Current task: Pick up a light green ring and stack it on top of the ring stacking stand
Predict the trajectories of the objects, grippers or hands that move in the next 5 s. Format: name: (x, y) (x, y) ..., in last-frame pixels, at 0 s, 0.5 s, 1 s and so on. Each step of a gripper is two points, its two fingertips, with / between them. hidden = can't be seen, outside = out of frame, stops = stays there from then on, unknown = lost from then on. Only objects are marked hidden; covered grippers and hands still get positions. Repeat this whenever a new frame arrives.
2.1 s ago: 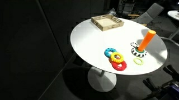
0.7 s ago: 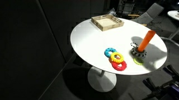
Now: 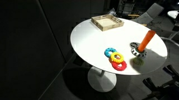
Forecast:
gripper: outside/(176, 31) outside/(176, 33) (173, 39)/(165, 45) (164, 45)/(156, 50) (164, 46)/(156, 52) (157, 50)/(149, 56) (150, 54)/(143, 60) (146, 57)/(139, 63) stops

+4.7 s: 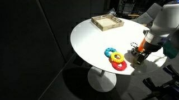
light green ring: (138, 61) (138, 61) (138, 61) (138, 61) (138, 61) (138, 61) (138, 61) (139, 61) (139, 61) (141, 62) (142, 62)
gripper: (145, 58)/(139, 64) (145, 58)/(138, 64) (144, 57)/(137, 63) (142, 58)/(136, 64) (142, 59)/(135, 65) (142, 60)/(136, 67) (142, 61)/(137, 68) (143, 61)/(137, 68) (144, 62)/(138, 69) (147, 62)/(141, 69) (148, 61)/(142, 68)

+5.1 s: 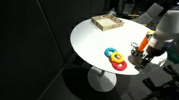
light green ring: (143, 62) (143, 63) (143, 63) (142, 62) (141, 61) (142, 54) (148, 42) (153, 32) (156, 30) (156, 31) (152, 33)
gripper: (148, 61)/(142, 67) (149, 60)/(142, 66) (147, 60)/(141, 66) (146, 61)/(141, 66) (145, 60)/(140, 65) (145, 53)/(140, 58) (152, 41)/(146, 46) (157, 31)/(150, 36) (160, 28)/(154, 33) (161, 30)/(154, 34) (156, 32)/(150, 36)

